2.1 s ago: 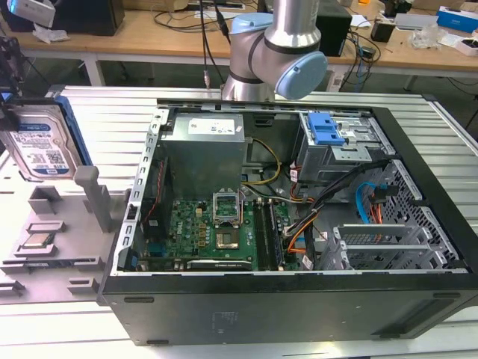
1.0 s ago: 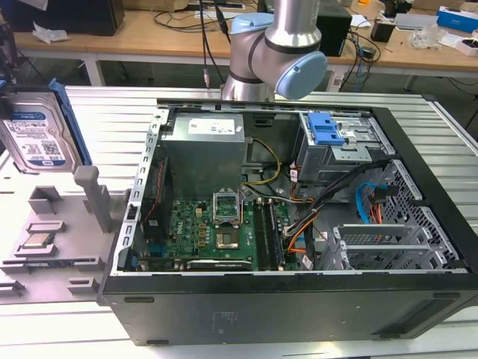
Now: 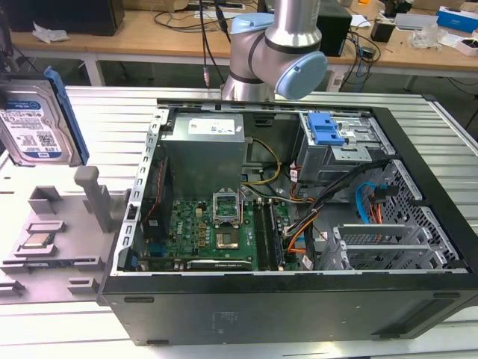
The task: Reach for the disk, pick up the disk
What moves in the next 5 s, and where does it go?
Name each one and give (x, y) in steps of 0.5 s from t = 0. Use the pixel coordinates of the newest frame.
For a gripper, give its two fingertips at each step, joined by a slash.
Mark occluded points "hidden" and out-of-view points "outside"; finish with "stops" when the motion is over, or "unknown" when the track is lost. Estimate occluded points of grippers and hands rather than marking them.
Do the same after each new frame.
hard disk in blue caddy: (34, 120) (31, 116) (29, 111) (26, 105) (24, 99) (21, 93) (18, 85) (13, 74) (9, 63) (6, 57) (7, 56)
gripper: (13, 106)/(3, 117) (10, 100)/outside (7, 95)/outside (4, 90)/outside (1, 84)/outside outside outside outside outside outside outside

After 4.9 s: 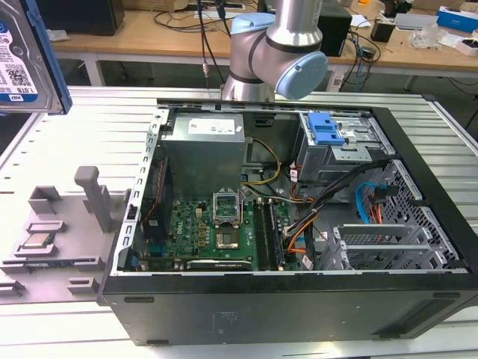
hard disk in blue caddy: (6, 56) (11, 56) (24, 55) (45, 56) (64, 56) (82, 57) (97, 57) (111, 57) (125, 57) (139, 57) (164, 58)
gripper: outside outside outside (14, 33)/(3, 42) (40, 33)/(30, 42) (57, 33)/(48, 42) (72, 33)/(64, 42) (91, 33)/(84, 42) (105, 33)/(98, 42) (120, 33)/(115, 42) (140, 33)/(136, 42)

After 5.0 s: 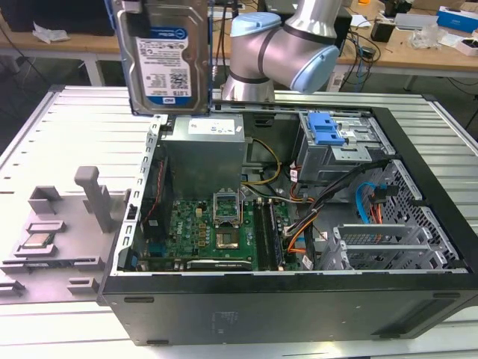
hard disk in blue caddy: (164, 58) (176, 58) (193, 59) (212, 59) (228, 60) (244, 60) (255, 61) (256, 63) (258, 65) (259, 67) (261, 70)
gripper: (140, 33)/(136, 42) (159, 33)/(156, 42) (177, 34)/(175, 42) (195, 34)/(194, 42) (211, 34)/(211, 42) (225, 34)/(226, 43) (238, 34)/(239, 43) (238, 34)/(240, 43) (239, 36)/(240, 44) (239, 39)/(241, 48) (240, 44)/(241, 54)

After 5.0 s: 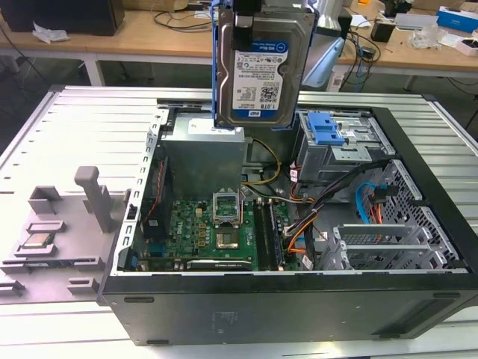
hard disk in blue caddy: (261, 70) (262, 73) (263, 76) (264, 79) (264, 83) (265, 87) (266, 90) (267, 94) (268, 98) (269, 103) (270, 108)
gripper: (240, 44)/(241, 54) (241, 48)/(242, 57) (241, 51)/(243, 62) (242, 54)/(243, 65) (242, 59)/(244, 70) (243, 62)/(245, 74) (243, 65)/(245, 77) (244, 69)/(246, 82) (244, 73)/(246, 86) (245, 78)/(247, 92) (246, 83)/(248, 97)

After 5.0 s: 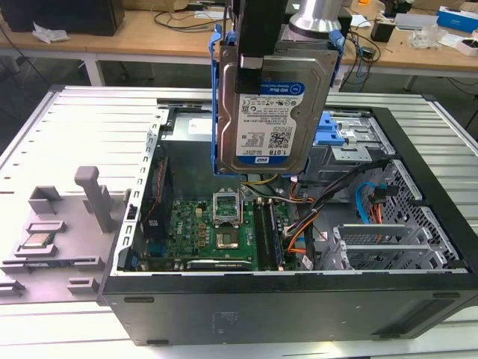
hard disk in blue caddy: (270, 108) (272, 113) (273, 118) (274, 123) (275, 129) (276, 134) (278, 140) (279, 145) (281, 151) (283, 158) (287, 164)
gripper: (246, 83)/(248, 97) (247, 88)/(249, 103) (248, 93)/(250, 109) (248, 98)/(251, 114) (249, 103)/(252, 120) (250, 107)/(252, 125) (251, 111)/(253, 130) (251, 117)/(254, 137) (252, 122)/(255, 142) (253, 128)/(256, 149) (254, 135)/(258, 157)

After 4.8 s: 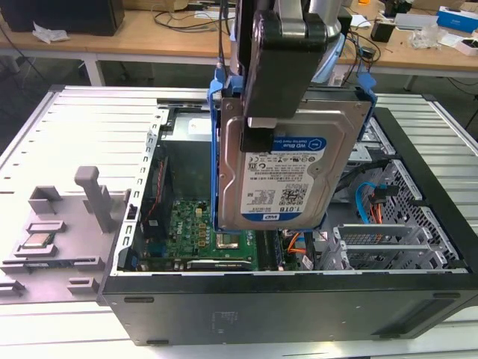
hard disk in blue caddy: (284, 162) (291, 167) (298, 173) (307, 177) (323, 178) (339, 178) (357, 178) (371, 178) (383, 178) (395, 179) (398, 182)
gripper: (254, 132)/(257, 153) (255, 140)/(258, 163) (256, 146)/(259, 170) (275, 146)/(280, 171) (295, 146)/(302, 170) (309, 146)/(317, 170) (329, 146)/(339, 169) (344, 145)/(355, 169) (357, 145)/(369, 169) (369, 147)/(382, 170) (372, 149)/(386, 173)

